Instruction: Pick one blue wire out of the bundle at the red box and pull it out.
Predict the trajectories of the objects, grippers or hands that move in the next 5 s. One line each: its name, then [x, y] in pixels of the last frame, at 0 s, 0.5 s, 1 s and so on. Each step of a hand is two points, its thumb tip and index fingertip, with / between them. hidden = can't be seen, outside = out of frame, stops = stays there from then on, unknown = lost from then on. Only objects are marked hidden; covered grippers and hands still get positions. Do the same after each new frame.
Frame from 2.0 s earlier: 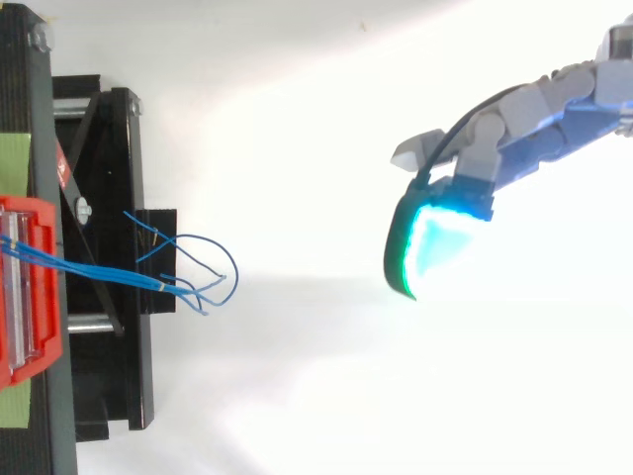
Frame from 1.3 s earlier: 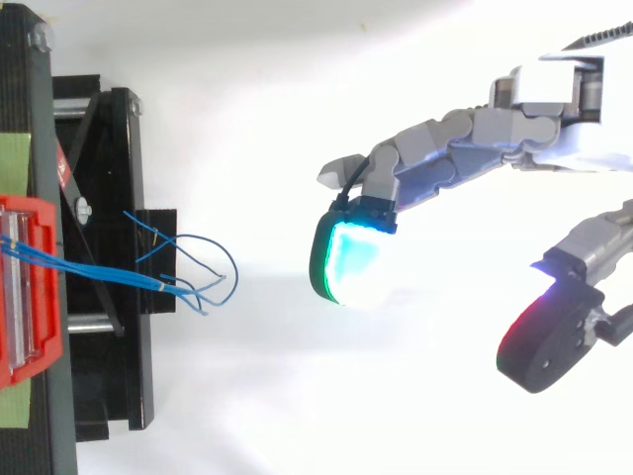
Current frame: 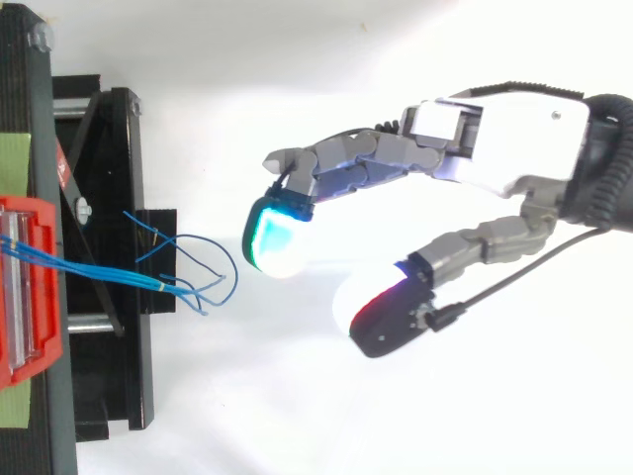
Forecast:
blue wire: [136, 277] [136, 277] [136, 277] [137, 277] [139, 275] [141, 268] [142, 258] [142, 245] [142, 236] [142, 237] [143, 245]
blue wire: [135, 281] [135, 281] [135, 281] [135, 281] [137, 279] [139, 272] [140, 264] [140, 251] [140, 242] [140, 242] [141, 250]
blue wire: [136, 279] [136, 279] [136, 279] [136, 279] [138, 277] [140, 270] [141, 261] [141, 248] [141, 239] [141, 240] [142, 248]
five-fingered robot hand: [343, 323]/[279, 273] [226, 317]/[180, 274] [189, 341]/[148, 301] [177, 344]/[144, 308] [164, 334]/[140, 306] [157, 320]/[141, 301] [152, 295]/[147, 293] [157, 274]/[153, 275] [162, 265]/[158, 260] [165, 265]/[159, 258] [171, 273]/[166, 265]

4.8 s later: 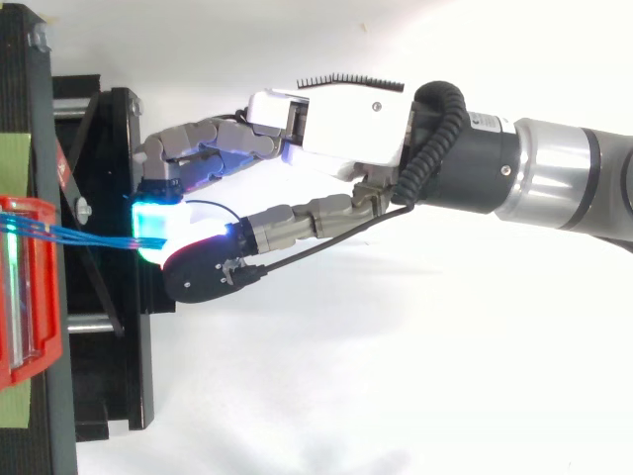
blue wire: [141, 240] [146, 251] [151, 263] [157, 267] [165, 270] [171, 267] [175, 262] [175, 272] [151, 281] [139, 279] [137, 279]
blue wire: [139, 245] [144, 256] [149, 268] [155, 273] [163, 275] [169, 271] [173, 267] [173, 277] [149, 285] [137, 283] [135, 283]
blue wire: [140, 243] [145, 254] [150, 266] [156, 270] [164, 273] [170, 269] [174, 265] [174, 275] [150, 283] [138, 281] [136, 281]
five-fingered robot hand: [164, 265]/[159, 260] [180, 284]/[176, 271] [195, 301]/[192, 284] [201, 308]/[201, 289] [205, 312]/[208, 288] [203, 308]/[210, 283] [199, 299]/[209, 277] [208, 314]/[213, 277] [217, 324]/[219, 282] [197, 281]/[211, 264] [187, 259]/[193, 248]

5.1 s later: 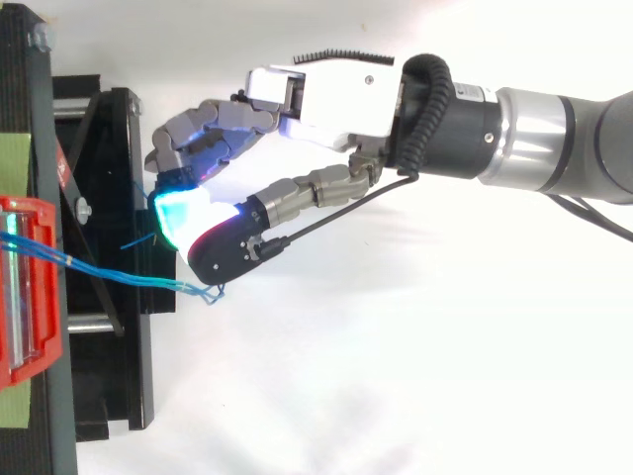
blue wire: [136, 279] [136, 282] [136, 285] [136, 267] [137, 260] [149, 257] [162, 258] [173, 260] [183, 262] [186, 251] [189, 242]
blue wire: [135, 283] [135, 286] [135, 289] [134, 270] [135, 264] [147, 262] [160, 263] [171, 265] [181, 267] [185, 266] [188, 265]
blue wire: [136, 281] [136, 284] [136, 287] [135, 268] [136, 262] [148, 259] [161, 260] [172, 263] [182, 265] [186, 255] [189, 247]
five-fingered robot hand: [185, 255]/[189, 244] [188, 328]/[182, 291] [188, 349]/[182, 305] [167, 328]/[167, 296] [162, 323]/[164, 292] [171, 317]/[177, 287] [182, 314]/[192, 283] [190, 316]/[202, 283] [198, 319]/[213, 283] [194, 304]/[212, 282] [191, 294]/[214, 278]

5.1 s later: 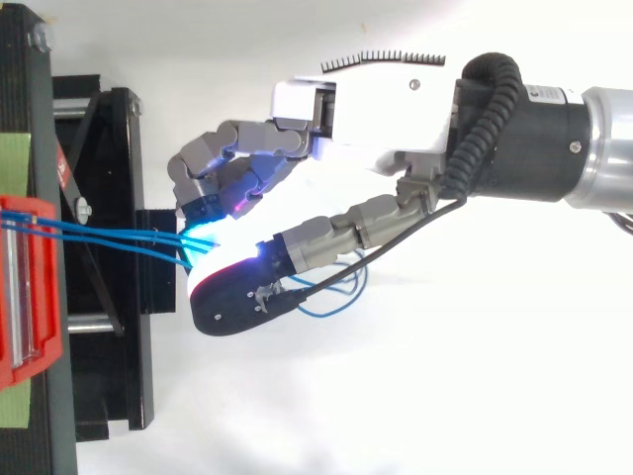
blue wire: [190, 240] [190, 236] [188, 236] [163, 214] [155, 189] [157, 166] [153, 158] [153, 164] [151, 160] [149, 155] [147, 150]
blue wire: [188, 265] [188, 261] [186, 261] [159, 282] [145, 289] stops
blue wire: [189, 246] [189, 242] [187, 242] [163, 218] [155, 193] [157, 169] [153, 160] [153, 166] [151, 162] [149, 157] [147, 156]
five-fingered robot hand: [191, 293]/[215, 277] [191, 288]/[215, 271] [190, 287]/[212, 272] [182, 254]/[205, 274] [180, 227]/[201, 249] [180, 210]/[198, 210] [176, 214]/[193, 196] [179, 223]/[190, 199] [176, 212]/[184, 187] [172, 202]/[179, 175] [161, 179]/[169, 148]

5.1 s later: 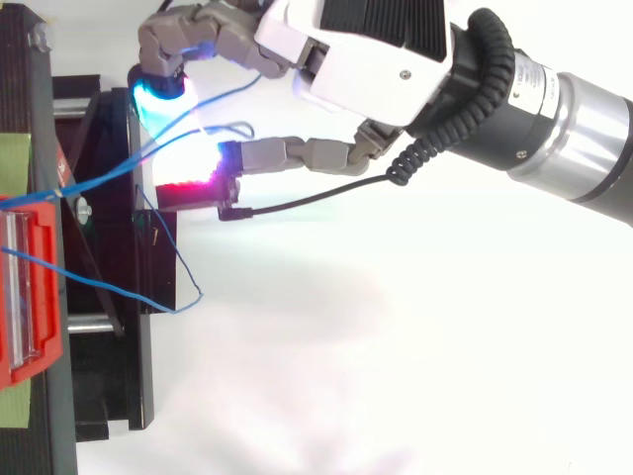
blue wire: [146, 148] [155, 138] [161, 180] [190, 189] [193, 187] stops
blue wire: [146, 155] [155, 140] [161, 182] [188, 192] [191, 190] stops
five-fingered robot hand: [158, 174]/[166, 142] [139, 176]/[145, 140] [172, 220]/[179, 181] [176, 237]/[183, 202] [169, 242]/[180, 205] [168, 239]/[183, 205] [165, 230]/[185, 203] [171, 243]/[185, 205] [168, 237]/[185, 205] [161, 221]/[186, 202] [172, 242]/[185, 205]

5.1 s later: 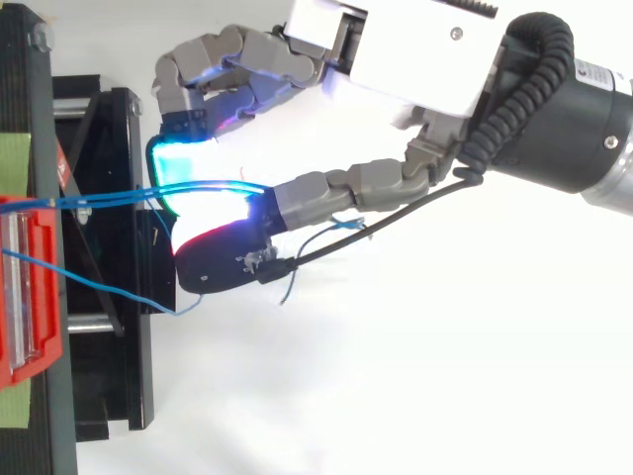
blue wire: [196, 184] [196, 181] [196, 183] [195, 186] [194, 189] [195, 189] [196, 188] [197, 192] [198, 201] stops
blue wire: [141, 290] [140, 291] [140, 291] [140, 291] [140, 291] [140, 291] [140, 291] [140, 292] [139, 293] [136, 296] [127, 307]
blue wire: [194, 189] [194, 185] [194, 187] [193, 190] [192, 192] [192, 194] [193, 194] [195, 197] [195, 210] [181, 227] [129, 265]
five-fingered robot hand: [175, 248]/[185, 206] [157, 222]/[185, 197] [156, 217]/[185, 198] [161, 224]/[187, 201] [167, 234]/[188, 204] [184, 250]/[186, 207] [186, 255]/[184, 207] [158, 221]/[187, 204] [153, 203]/[191, 206] [157, 222]/[193, 208] [157, 223]/[193, 208]

